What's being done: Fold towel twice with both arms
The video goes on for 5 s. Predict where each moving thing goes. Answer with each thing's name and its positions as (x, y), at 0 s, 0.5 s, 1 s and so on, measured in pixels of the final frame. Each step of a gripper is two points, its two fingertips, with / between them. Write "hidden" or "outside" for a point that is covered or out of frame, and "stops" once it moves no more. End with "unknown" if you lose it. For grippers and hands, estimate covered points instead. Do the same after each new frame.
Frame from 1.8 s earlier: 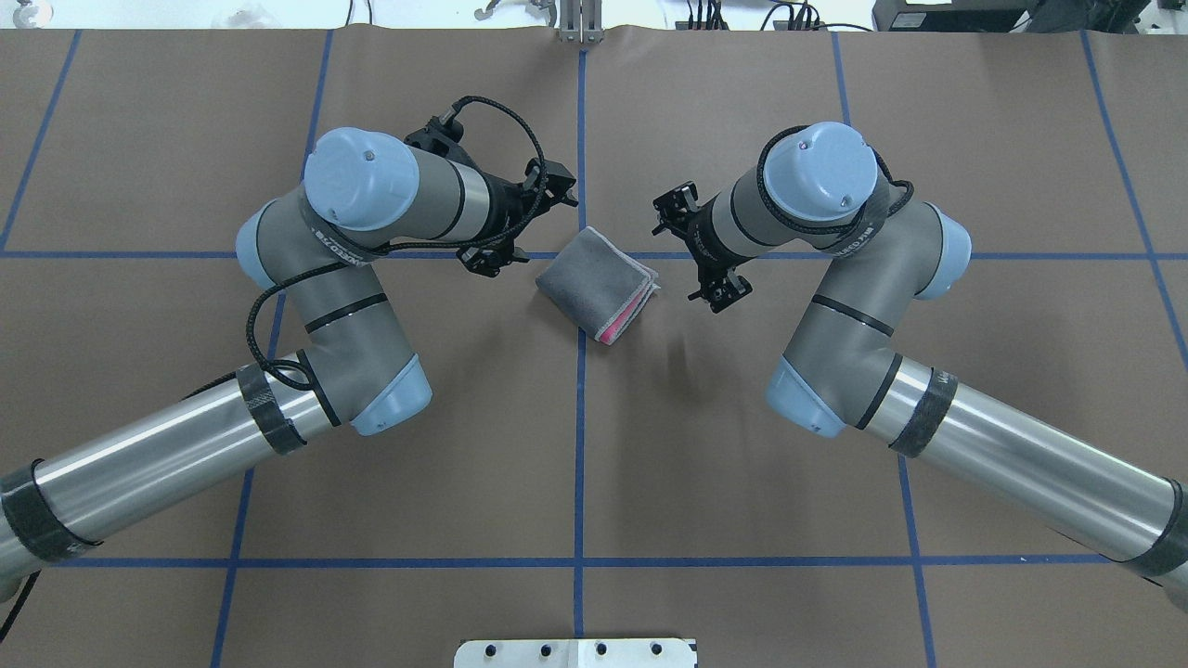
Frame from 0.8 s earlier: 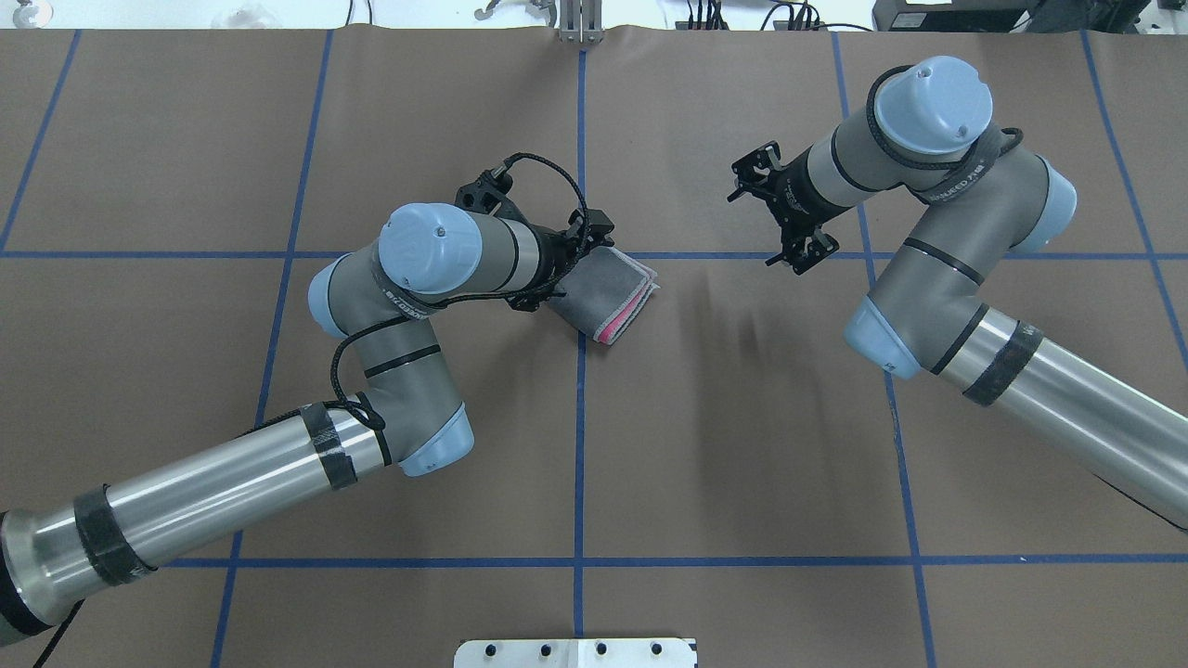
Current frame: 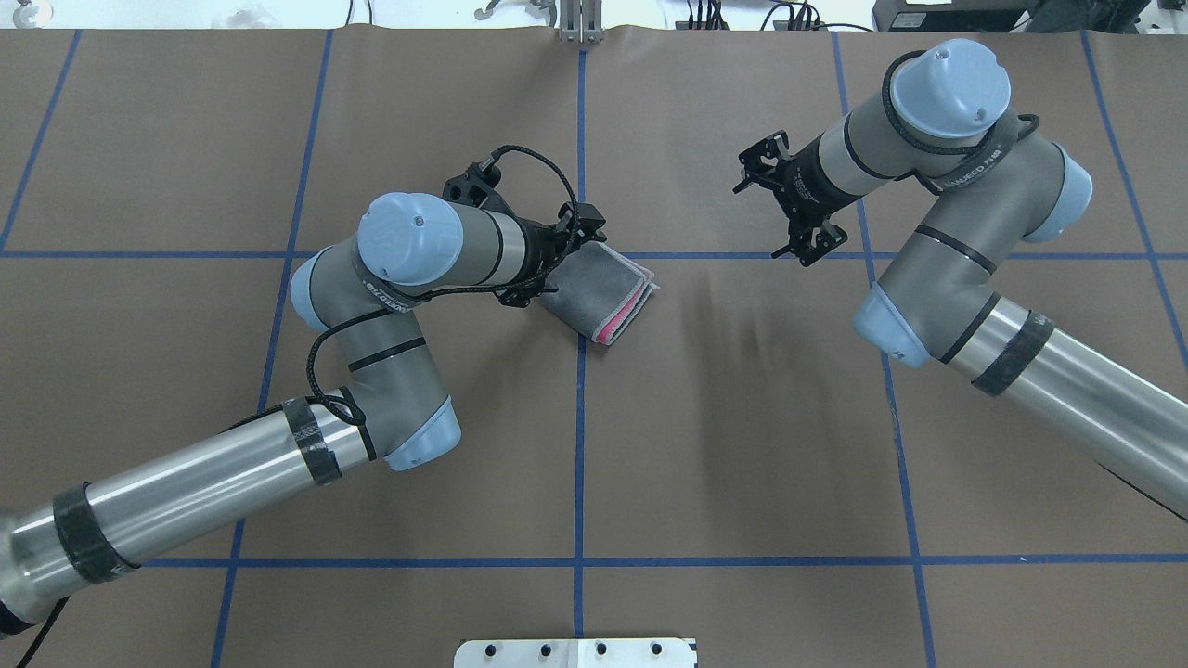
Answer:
robot's left gripper: (554, 284)/(599, 238) (545, 277)/(589, 231) (535, 280)/(578, 235) (539, 266)/(581, 220) (564, 273)/(607, 225) (589, 313)/(632, 265) (592, 332)/(635, 285) (591, 335)/(634, 288) (586, 335)/(630, 288) (511, 296)/(554, 245) (274, 253)/(326, 223)
robot's right gripper: (741, 194)/(776, 253) (744, 196)/(779, 254) (745, 196)/(780, 255) (747, 195)/(782, 253) (768, 187)/(804, 245) (780, 184)/(816, 242) (784, 185)/(821, 244) (786, 187)/(824, 245) (787, 186)/(825, 243) (808, 166)/(847, 224) (899, 134)/(948, 185)

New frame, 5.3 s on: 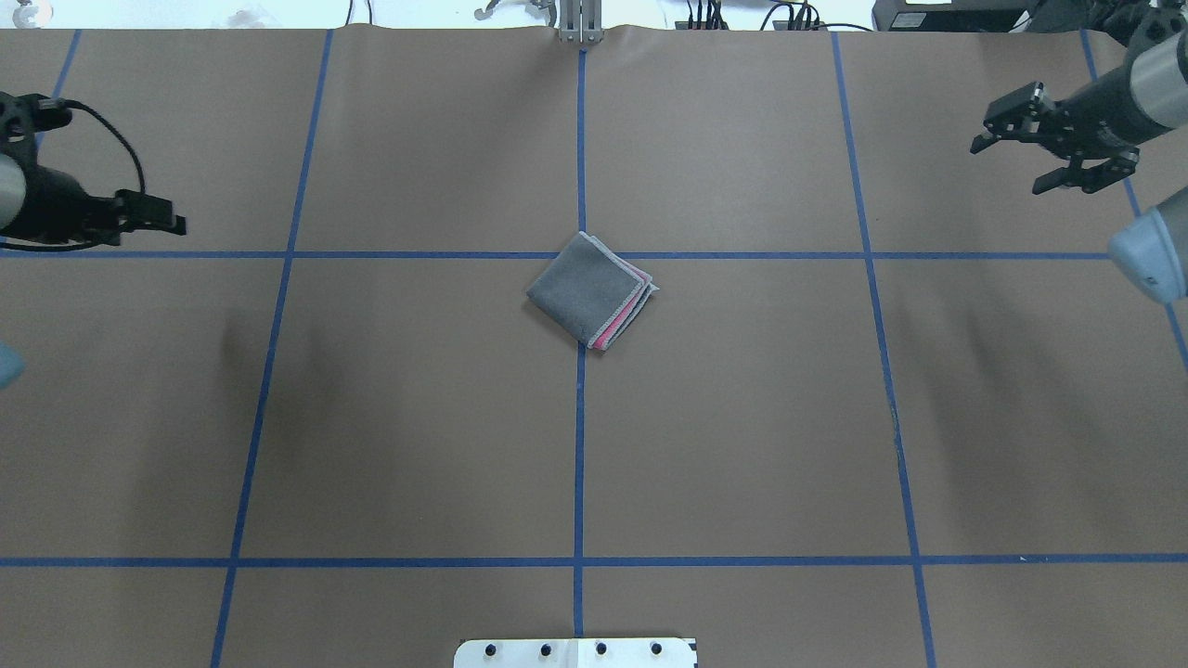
robot's left gripper: (121, 241)/(182, 231) outside/(17, 246) outside outside outside outside outside outside outside outside outside
robot's right gripper: (971, 149)/(1028, 187) (1086, 204)/(1152, 211) (1162, 218)/outside outside outside outside outside outside outside outside outside

